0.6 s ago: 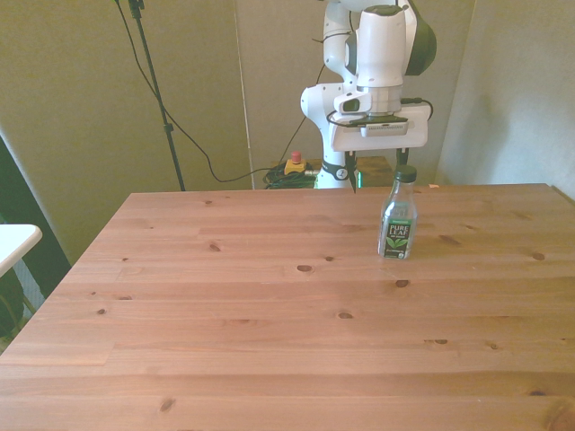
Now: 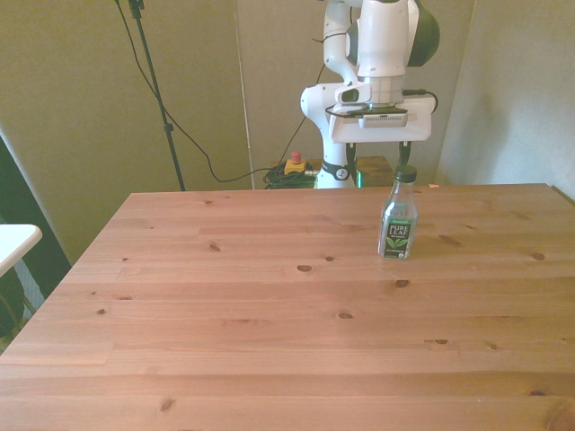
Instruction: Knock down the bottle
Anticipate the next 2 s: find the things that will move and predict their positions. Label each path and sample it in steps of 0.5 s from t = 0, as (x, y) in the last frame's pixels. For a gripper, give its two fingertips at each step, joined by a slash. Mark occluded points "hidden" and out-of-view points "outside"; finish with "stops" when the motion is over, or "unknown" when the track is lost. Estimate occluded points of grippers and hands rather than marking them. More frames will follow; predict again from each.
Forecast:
clear plastic tea bottle with green cap: (399, 218) (399, 218) (399, 218) (400, 243) (401, 268)
robot gripper: (356, 187)/(401, 185) (381, 176)/(405, 176) (395, 176)/(402, 176) (403, 197)/(409, 197) (411, 218)/(416, 218)

